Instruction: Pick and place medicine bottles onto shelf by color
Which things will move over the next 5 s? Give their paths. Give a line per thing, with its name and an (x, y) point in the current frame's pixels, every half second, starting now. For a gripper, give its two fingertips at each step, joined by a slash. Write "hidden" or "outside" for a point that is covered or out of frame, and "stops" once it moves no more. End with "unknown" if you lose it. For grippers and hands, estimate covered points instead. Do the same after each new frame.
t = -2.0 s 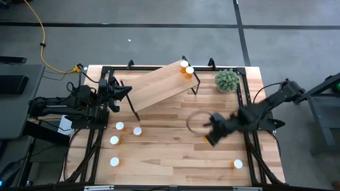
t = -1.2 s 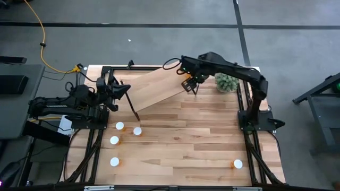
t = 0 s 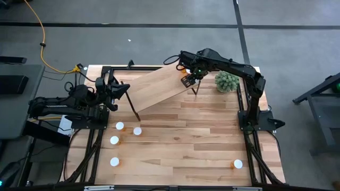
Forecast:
robot's right gripper: (192, 82)/(198, 78) (190, 80)/(198, 75) (191, 78)/(198, 73) (199, 88)/(205, 81) (197, 86)/(198, 86) (193, 81)/(193, 81) (192, 84)/(192, 84) (196, 98)/(196, 98) (213, 137)/(216, 133) (234, 159)/(242, 153) (234, 167)/(243, 161)

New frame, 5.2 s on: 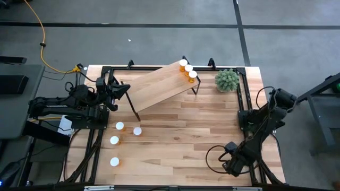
orange pill bottle with white cap: hidden hidden hidden (193, 123) (189, 99) hidden (174, 93) hidden hidden hidden hidden
robot's left gripper: (130, 86)/(130, 86) (130, 86)/(130, 86) (130, 86)/(130, 86) (130, 86)/(130, 86) (131, 88)/(131, 88) (138, 89)/(138, 89) (158, 84)/(158, 84) (171, 87)/(171, 87) (172, 89)/(172, 89) (159, 83)/(159, 83) (148, 72)/(148, 72)
robot's right gripper: (234, 167)/(243, 160) (233, 167)/(242, 161) (235, 166)/(241, 162) (215, 153)/(219, 148) (188, 94)/(194, 89) (187, 90)/(192, 86) (180, 95)/(184, 91) (175, 93)/(179, 88) (173, 91)/(177, 86) (174, 82)/(178, 77) (172, 70)/(178, 66)

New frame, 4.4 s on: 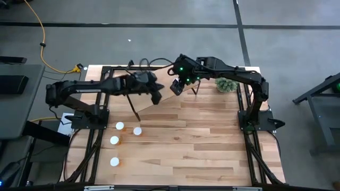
robot's left gripper: (163, 86)/(163, 86) (149, 73)/(149, 73) (148, 72)/(148, 72) (149, 72)/(149, 72) (149, 72)/(149, 72) (148, 72)/(148, 72) (136, 80)/(136, 80) (140, 97)/(140, 97) (139, 105)/(138, 111) (123, 131)/(128, 138) (128, 129)/(136, 133)
robot's right gripper: (173, 86)/(178, 80) (171, 72)/(177, 67) (173, 70)/(178, 66) (173, 70)/(179, 66) (173, 71)/(179, 66) (167, 64)/(174, 59) (168, 81)/(171, 73) (177, 100)/(178, 92) (177, 101)/(178, 92) stops

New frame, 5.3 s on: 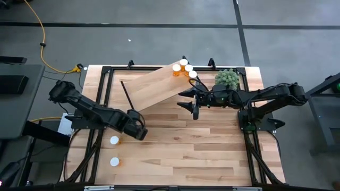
orange pill bottle with white cap: hidden hidden hidden hidden hidden hidden hidden (138, 121) (154, 91) (176, 80) (180, 80)
robot's left gripper: (133, 127)/(140, 131) (134, 129)/(141, 134) (133, 127)/(141, 133) (135, 126)/(143, 132) (134, 128)/(142, 134) (135, 129)/(141, 134) (132, 135)/(136, 142) (132, 124)/(135, 129) (150, 83)/(153, 90) (172, 75)/(174, 82) (176, 75)/(177, 82)
robot's right gripper: (177, 103)/(178, 94) (177, 103)/(178, 95) (177, 103)/(178, 95) (177, 103)/(178, 95) (177, 102)/(179, 94) (177, 102)/(179, 94) (177, 102)/(179, 94) (177, 101)/(178, 93) (178, 96)/(179, 88) (182, 88)/(186, 79) (182, 87)/(186, 79)

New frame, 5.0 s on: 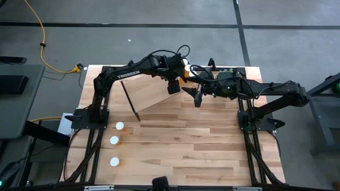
robot's left gripper: (176, 75)/(177, 82) (176, 74)/(178, 82) (177, 72)/(179, 81) (166, 56)/(169, 62) (146, 64)/(146, 64) (139, 69)/(139, 69) stops
robot's right gripper: (182, 87)/(186, 79) (182, 87)/(186, 79) (182, 87)/(186, 79) (181, 87)/(185, 79) (168, 96)/(172, 90) (169, 85)/(169, 85) (172, 80)/(172, 80) (174, 81)/(174, 81) (177, 75)/(177, 75) (176, 71)/(176, 71) (168, 75)/(168, 75)

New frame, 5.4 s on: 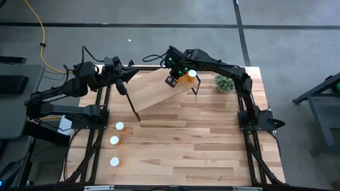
robot's right gripper: (172, 76)/(172, 76) (175, 75)/(175, 75) (177, 73)/(177, 73) (179, 66)/(179, 66) (186, 75)/(186, 75) (184, 66)/(184, 66) (179, 65)/(179, 65) (180, 66)/(180, 66) (178, 65)/(178, 65) (180, 66)/(180, 66) (177, 66)/(177, 66)

